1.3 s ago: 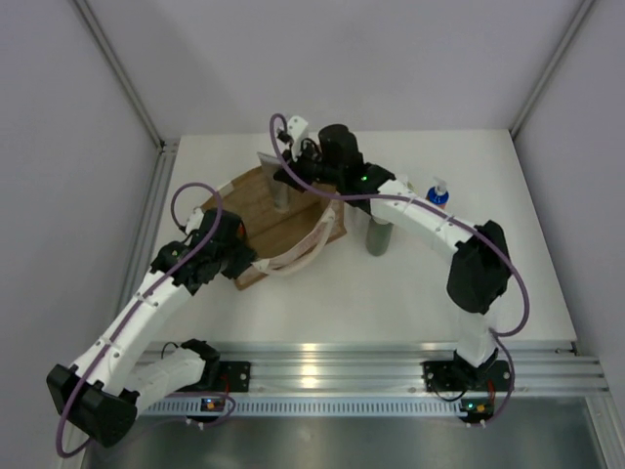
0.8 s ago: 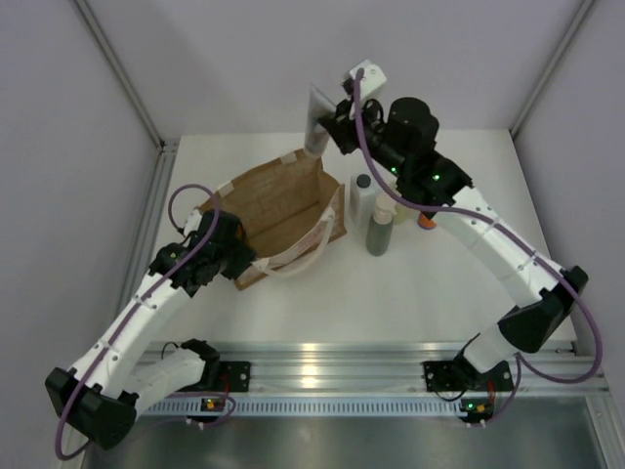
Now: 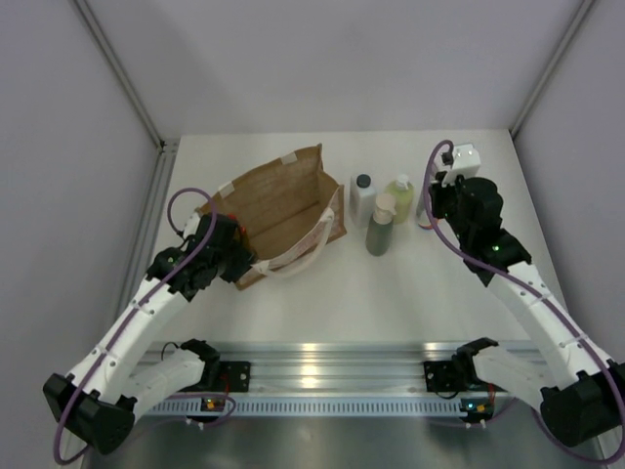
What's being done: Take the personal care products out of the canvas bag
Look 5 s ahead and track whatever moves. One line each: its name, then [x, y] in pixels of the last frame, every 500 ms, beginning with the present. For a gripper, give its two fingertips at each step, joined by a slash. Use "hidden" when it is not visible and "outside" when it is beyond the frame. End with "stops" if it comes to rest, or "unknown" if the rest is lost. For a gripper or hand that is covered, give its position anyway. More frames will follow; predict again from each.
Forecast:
grey squeeze tube: [426, 199] [416, 212] [408, 223] [410, 225] stops
yellow bottle with red cap: [238, 238] [238, 238] [238, 238] [238, 239] [238, 240] hidden hidden hidden [239, 240] [250, 231] [265, 216]
robot's left gripper: [249, 266]/[255, 258] [250, 267]/[256, 259] [250, 267]/[256, 260] [252, 272]/[258, 264] [251, 278]/[257, 271] [240, 274]/[255, 259] [225, 270]/[236, 258] [221, 267]/[231, 255] [219, 266]/[231, 252] [214, 264]/[231, 243] [204, 257]/[227, 230]
robot's right gripper: [435, 186]/[437, 185] [416, 213]/[418, 212] [402, 212]/[429, 206] [376, 164]/[405, 153] [271, 245]/[292, 227] [241, 245]/[260, 226] [226, 241]/[244, 220] [221, 237]/[238, 218] [219, 233]/[229, 222] [233, 229]/[242, 217] [240, 206]/[250, 194]

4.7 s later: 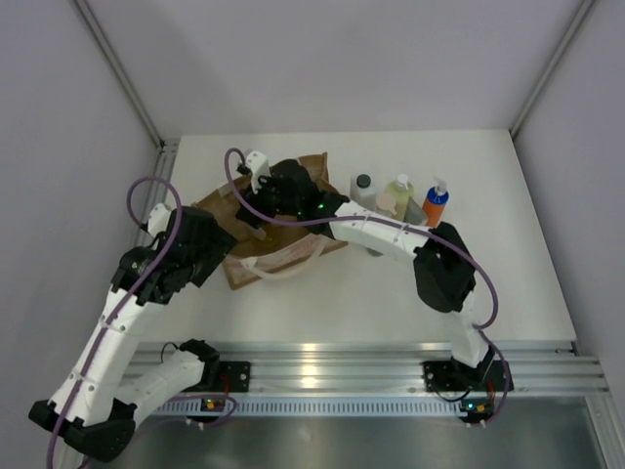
yellow bottle with red cap: [260, 224] [270, 210] [286, 188] [363, 152] [447, 183] [453, 221] [447, 224] [444, 237] stops
robot's left gripper: [211, 265]/[231, 240] [196, 253]/[220, 227] [190, 259]/[215, 233] [188, 266]/[215, 240] [186, 259]/[219, 236] [183, 248]/[219, 228] [180, 249]/[216, 230] [180, 249]/[216, 229] [171, 242]/[209, 223] [139, 238]/[182, 220] [133, 263]/[177, 249]
robot's right gripper: [237, 215]/[247, 203] [243, 202]/[254, 188] [258, 172]/[270, 158] [334, 120]/[351, 109] [452, 142]/[472, 140] [443, 202]/[461, 201] [442, 199]/[458, 198] [438, 216]/[454, 216] [445, 186]/[482, 186] [473, 180]/[521, 182] [488, 240]/[539, 243]

